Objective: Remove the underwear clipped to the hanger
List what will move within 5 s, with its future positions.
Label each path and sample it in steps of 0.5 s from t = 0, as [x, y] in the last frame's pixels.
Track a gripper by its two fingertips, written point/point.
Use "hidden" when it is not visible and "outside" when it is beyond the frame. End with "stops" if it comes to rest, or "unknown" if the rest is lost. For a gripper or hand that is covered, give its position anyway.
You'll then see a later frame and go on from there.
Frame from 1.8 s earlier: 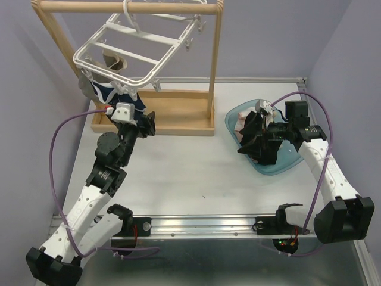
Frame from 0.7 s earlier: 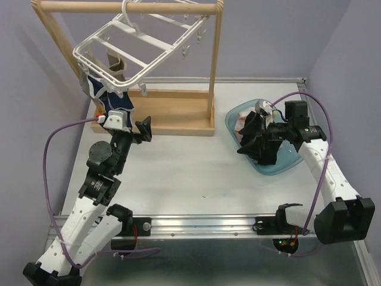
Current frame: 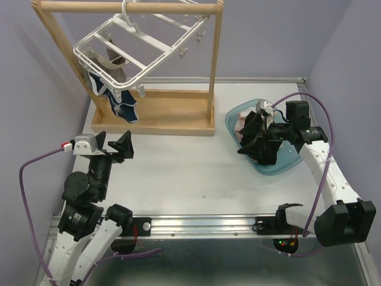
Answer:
robot's left gripper: [106, 131]/[129, 130] [86, 115]/[111, 106] [62, 99]/[84, 87] [85, 89]/[104, 82] [90, 86]/[108, 80] [90, 83]/[108, 77] [96, 84]/[114, 79] [89, 90]/[111, 85] [85, 105]/[108, 98] [70, 129]/[93, 117] [67, 136]/[90, 123]
robot's right gripper: [237, 151]/[239, 133] [237, 152]/[238, 133] [237, 153]/[238, 133] [236, 154]/[236, 134] [236, 154]/[236, 134] [235, 155]/[236, 135] [235, 155]/[235, 135] [223, 165]/[221, 145] [175, 158]/[176, 136] [142, 142]/[153, 121] [130, 135]/[141, 114]

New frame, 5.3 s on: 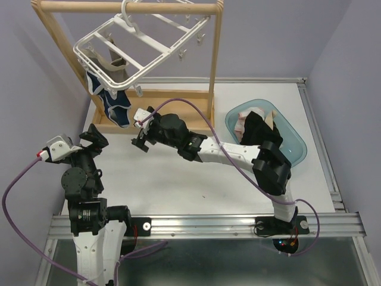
navy underwear with white trim: [111, 100] [112, 100] [111, 100] [129, 99] [151, 97] [166, 99] [180, 102] [179, 105] [177, 109] stops
white plastic clip hanger: [141, 41] [142, 41] [142, 41] [143, 39] [145, 36] [138, 38] [132, 39] [134, 37] [136, 34] [134, 32] [138, 34]
grey-beige underwear: [110, 69] [108, 69] [110, 69] [108, 72] [107, 76] [119, 93] [132, 110] [126, 104] [119, 97] [108, 98] [117, 98]
robot's left gripper: [69, 136]/[91, 124] [68, 140]/[90, 128] [65, 148]/[87, 134] [71, 145]/[93, 134] [91, 125]/[114, 122] [122, 105]/[141, 114] [142, 103]/[156, 120] [164, 99]/[177, 115] [155, 85]/[172, 92] [161, 79]/[175, 81] [156, 78]/[169, 79]
robot's right gripper: [131, 138]/[141, 118] [127, 140]/[137, 119] [120, 115]/[132, 102] [125, 109]/[125, 109] [169, 102]/[169, 102] [189, 111]/[189, 111] [193, 116]/[193, 116] [193, 119]/[193, 119] stops

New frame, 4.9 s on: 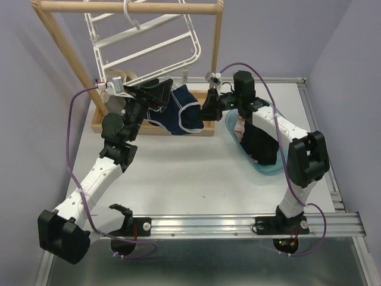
grey-beige underwear: [117, 97] [117, 100] [118, 100] [117, 100] [114, 101] [114, 102] [116, 104] [119, 104] [117, 102] [113, 102] [110, 102]
robot's left gripper: [157, 78]/[170, 79] [153, 89]/[164, 88] [164, 90]/[174, 88] [163, 83]/[175, 80] [160, 79]/[172, 75] [162, 74]/[173, 70] [161, 73]/[171, 70] [163, 75]/[174, 71] [166, 73]/[177, 70] [165, 73]/[177, 70] [159, 72]/[170, 69]

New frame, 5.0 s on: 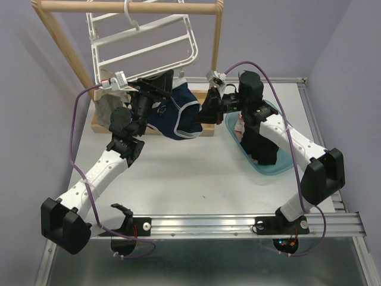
grey-beige underwear: [110, 102] [110, 103] [110, 104] [111, 102] [113, 101] [114, 101] [115, 102] [117, 107] [116, 104] [116, 103] [113, 102]
robot's left gripper: [159, 72]/[170, 69] [157, 74]/[168, 71] [152, 74]/[163, 71] [160, 77]/[170, 75] [162, 76]/[173, 73] [146, 76]/[159, 73] [140, 94]/[156, 96] [124, 132]/[140, 132] [128, 126]/[146, 129] [129, 107]/[152, 117] [121, 98]/[142, 107]

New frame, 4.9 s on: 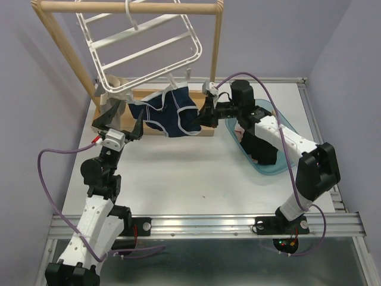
navy underwear with white trim: [167, 111] [176, 108] [176, 108] [176, 108] [176, 108] [177, 109] [178, 109] [179, 109] [180, 109] [181, 108] [182, 107]
grey-beige underwear: [111, 102] [119, 102] stops
robot's left gripper: [121, 100]/[143, 109] [128, 96]/[146, 108] [136, 89]/[151, 103] [138, 87]/[151, 101] [143, 91]/[152, 101] [143, 94]/[153, 103] [144, 97]/[153, 104] [140, 93]/[150, 103] [138, 91]/[148, 100] [140, 90]/[148, 97] [142, 91]/[145, 93]
robot's right gripper: [190, 122]/[190, 121] [197, 118]/[197, 117] [197, 119]/[197, 118] [197, 120]/[197, 119] [197, 121]/[197, 120] [198, 120]/[198, 120] [199, 121]/[199, 120] [201, 119]/[201, 119] stops

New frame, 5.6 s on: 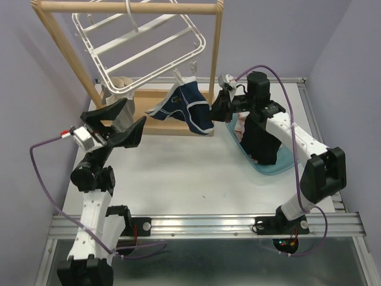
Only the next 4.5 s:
navy underwear with white trim: [185, 105] [188, 101] [185, 100] [183, 91] [187, 99] [182, 98] [177, 100] [175, 100] stops
robot's left gripper: [125, 98]/[144, 115] [121, 110]/[142, 126] [157, 101]/[172, 114] [149, 105]/[166, 116] [148, 116]/[165, 127] [151, 119]/[167, 129] [150, 121]/[165, 130] [153, 120]/[168, 128] [165, 110]/[183, 115] [157, 102]/[176, 105]
robot's right gripper: [201, 117]/[201, 117] [201, 112]/[201, 111] [199, 116]/[199, 112] [205, 115]/[210, 95] [203, 112]/[205, 90] [202, 99]/[207, 78] [197, 104]/[203, 87] [195, 123]/[199, 108] [193, 128]/[199, 113] [187, 121]/[193, 109]

